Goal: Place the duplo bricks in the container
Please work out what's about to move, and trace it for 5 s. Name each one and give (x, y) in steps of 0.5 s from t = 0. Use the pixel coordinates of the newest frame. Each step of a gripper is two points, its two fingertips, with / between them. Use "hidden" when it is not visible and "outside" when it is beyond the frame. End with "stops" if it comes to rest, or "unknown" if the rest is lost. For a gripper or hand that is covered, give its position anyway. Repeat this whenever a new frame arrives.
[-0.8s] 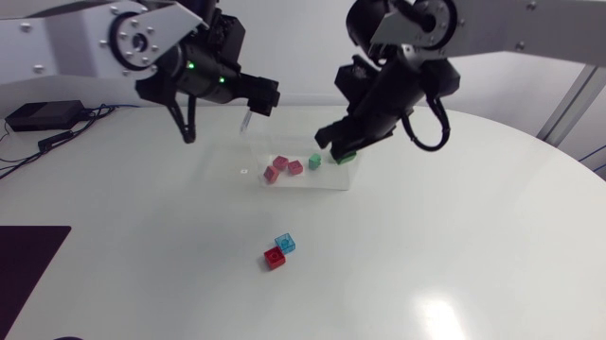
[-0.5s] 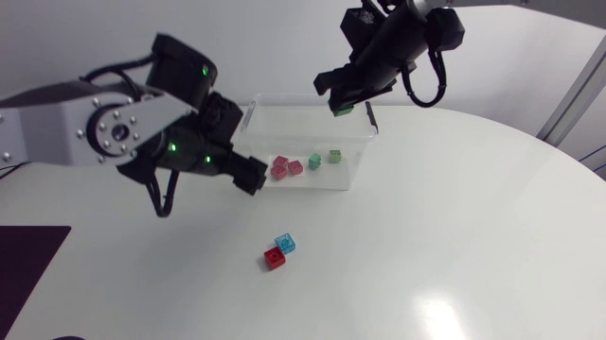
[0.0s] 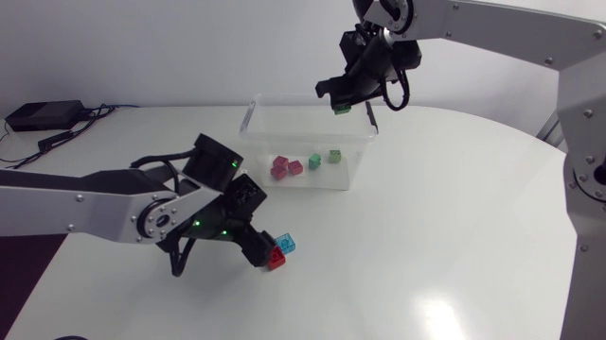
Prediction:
red duplo brick: (275, 258) (267, 256) (243, 201) (232, 119) (253, 104) (278, 136) (295, 157) stops
light blue duplo brick: (285, 244) (285, 244) (285, 245) (285, 246) (301, 230) (330, 171) (332, 111) (320, 169) (312, 173) stops
dark green duplo brick: (341, 106) hidden hidden hidden (328, 165) hidden (328, 165) stops
robot's left gripper: (248, 221)/(272, 249) (265, 249)/(277, 269) (235, 216)/(243, 226) (221, 112)/(233, 118) (252, 102)/(262, 105) (251, 116)/(279, 124) (180, 105)/(223, 120) (92, 123)/(145, 137) (33, 140)/(97, 149) outside/(66, 164) (17, 184)/(87, 190)
robot's right gripper: (333, 108)/(348, 105) (313, 138)/(345, 127) (293, 215)/(321, 197) (278, 255)/(305, 235) (287, 249)/(297, 242) (342, 158)/(354, 154) (320, 107)/(333, 104) (335, 108)/(366, 99) (457, 105)/(512, 92) (525, 151)/(596, 139) (513, 183)/(581, 175)

